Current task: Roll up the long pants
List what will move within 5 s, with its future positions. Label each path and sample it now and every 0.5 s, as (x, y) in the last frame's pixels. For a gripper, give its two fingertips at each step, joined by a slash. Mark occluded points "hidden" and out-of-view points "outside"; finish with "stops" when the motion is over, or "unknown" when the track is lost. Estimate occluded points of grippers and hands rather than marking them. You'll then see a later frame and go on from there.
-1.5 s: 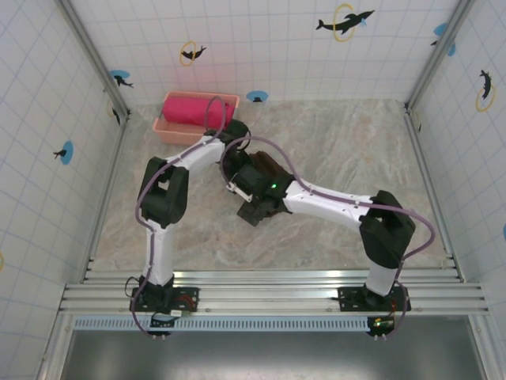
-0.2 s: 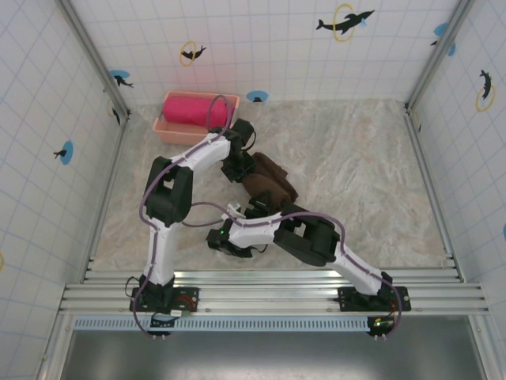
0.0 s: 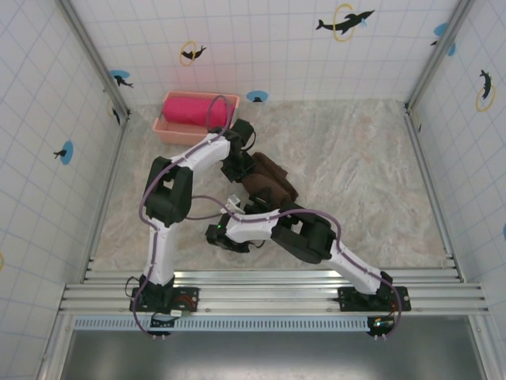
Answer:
brown long pants: (270, 181) (269, 180) (269, 179) (265, 178) (260, 173) (262, 167) (263, 166) (264, 166) (264, 165) (266, 167) (266, 174)
robot's left gripper: (242, 183)/(247, 179) (241, 185)/(246, 181) (240, 184)/(245, 180) (233, 184)/(245, 177) (208, 164)/(232, 152) (210, 175)/(233, 162) (232, 169)/(248, 154) (240, 167)/(251, 152) (247, 166)/(256, 150) (259, 157)/(260, 155) (255, 164)/(260, 160)
robot's right gripper: (263, 203)/(269, 188) (267, 197)/(273, 182) (269, 194)/(271, 190) (266, 199)/(270, 193) (268, 194)/(274, 188) (269, 188)/(276, 183) (269, 188)/(276, 183) (269, 188)/(275, 184) (267, 188)/(274, 183) (266, 187)/(272, 183) (263, 197)/(280, 186)

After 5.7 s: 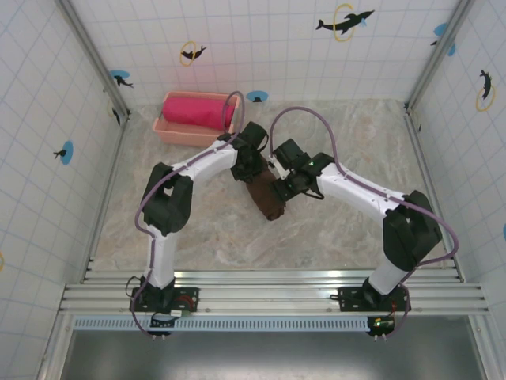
brown long pants: (263, 188) (259, 188) (256, 190) (251, 189) (247, 186) (249, 187) (251, 189) (257, 190) (263, 190) (257, 179) (235, 153)
robot's left gripper: (247, 177)/(254, 173) (242, 179)/(249, 175) (240, 180)/(247, 175) (233, 183)/(245, 174) (211, 176)/(230, 157) (218, 185)/(236, 165) (234, 194)/(251, 173) (242, 197)/(255, 175) (255, 192)/(261, 182) (256, 188)/(262, 180) (242, 120)/(246, 112)
robot's right gripper: (273, 195)/(295, 182) (258, 205)/(282, 188) (254, 207)/(276, 193) (260, 206)/(267, 201) (259, 206)/(266, 201) (259, 205)/(266, 201) (259, 205)/(266, 201) (259, 207)/(266, 202) (265, 204)/(272, 200) (269, 202)/(292, 188) (325, 195)/(354, 189)

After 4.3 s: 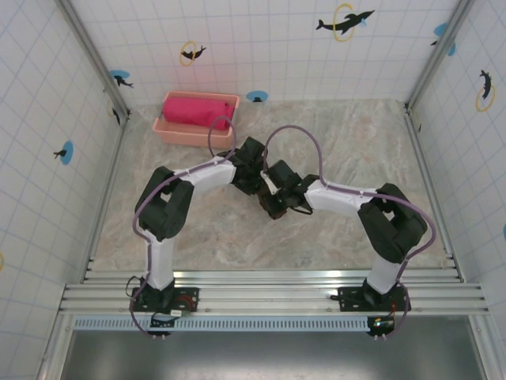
brown long pants: (266, 189) (244, 164) (222, 138) (200, 112) (197, 126) (195, 149) (194, 172) (193, 181) (194, 180) (195, 179) (198, 173)
pink plastic basket: (197, 118) (197, 119) (197, 120) (198, 120) (198, 125) (201, 141) (203, 161) (202, 168) (202, 167) (202, 167) (206, 162)
magenta cloth roll: (198, 112) (198, 112) (199, 112) (199, 112) (200, 116) (202, 132) (204, 153) (206, 161) (206, 160) (206, 159) (211, 154)
robot's left gripper: (256, 191)/(262, 183) (252, 168)/(258, 160) (208, 93)/(209, 84) (193, 112)/(194, 104) (188, 131)/(187, 122) (190, 150)/(191, 141) (184, 177)/(187, 167) (178, 182)/(184, 173) (179, 180)/(184, 171) (180, 181)/(184, 172) (183, 172)/(188, 164)
robot's right gripper: (264, 206)/(277, 199) (314, 176)/(343, 169) (324, 200)/(352, 194) (322, 201)/(350, 195) (320, 195)/(348, 188) (319, 196)/(347, 189) (316, 198)/(342, 190) (316, 202)/(342, 194) (318, 183)/(320, 182) (242, 136)/(242, 136) (207, 175)/(207, 175)

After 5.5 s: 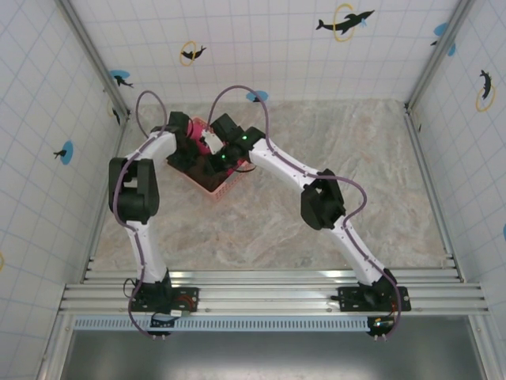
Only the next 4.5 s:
brown long pants: (201, 168) (219, 167) (224, 159) (229, 150) (246, 143) (263, 135) stops
pink plastic basket: (210, 158) (228, 156) (233, 152) (237, 147) (250, 139) (263, 131) stops
magenta cloth roll: (215, 149) (235, 148) (240, 143) (243, 138) (252, 130) (261, 122) stops
robot's left gripper: (188, 170)/(194, 162) (212, 165)/(219, 157) (215, 163)/(231, 145) (194, 149)/(209, 129) (157, 156)/(175, 136) (127, 168)/(154, 155) (129, 188)/(158, 181) (153, 183)/(180, 182) (157, 173)/(185, 175) (168, 173)/(194, 179)
robot's right gripper: (205, 173)/(205, 173) (218, 166)/(218, 166) (230, 167)/(230, 167) (234, 161)/(234, 161) (255, 151)/(255, 151) (263, 139)/(277, 138) (343, 149)/(375, 145) (354, 186)/(385, 186) (335, 178)/(362, 172) (337, 173)/(365, 168)

